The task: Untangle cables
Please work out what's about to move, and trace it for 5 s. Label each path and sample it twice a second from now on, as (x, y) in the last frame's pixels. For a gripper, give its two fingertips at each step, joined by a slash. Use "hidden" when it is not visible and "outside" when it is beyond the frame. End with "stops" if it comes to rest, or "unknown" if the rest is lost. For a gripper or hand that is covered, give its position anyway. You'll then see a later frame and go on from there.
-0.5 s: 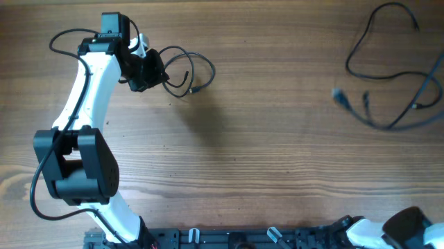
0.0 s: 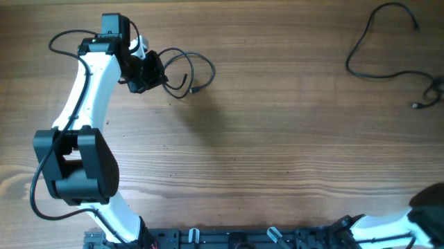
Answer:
short coiled black cable: (188, 73) (206, 72) (224, 71) (233, 83) (237, 93) (237, 93) (239, 93) (430, 17) hidden hidden (416, 55)
loosely looped black cable: (437, 87) (431, 103) (426, 120) stops
robot's left gripper: (166, 80)/(167, 80) (166, 80)/(166, 80) (200, 64)/(201, 64) (173, 89)/(193, 64) (154, 93)/(177, 70) stops
robot's right gripper: outside outside (399, 14)/(417, 33) (290, 41)/(315, 48) (252, 76)/(272, 71) (255, 85)/(264, 83) (263, 90)/(264, 90) outside (426, 25)/outside (283, 83)/(322, 73) (312, 86)/(355, 73)

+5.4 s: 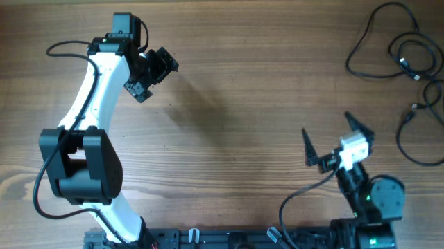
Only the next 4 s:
robot's left gripper: (153, 93)/(176, 70) (153, 93)/(176, 70) (150, 93)/(174, 70) (138, 48)/(172, 44) (119, 115)/(155, 119) (128, 130)/(165, 137) stops
robot's right gripper: (304, 128)/(344, 112) (303, 134)/(340, 124) stops

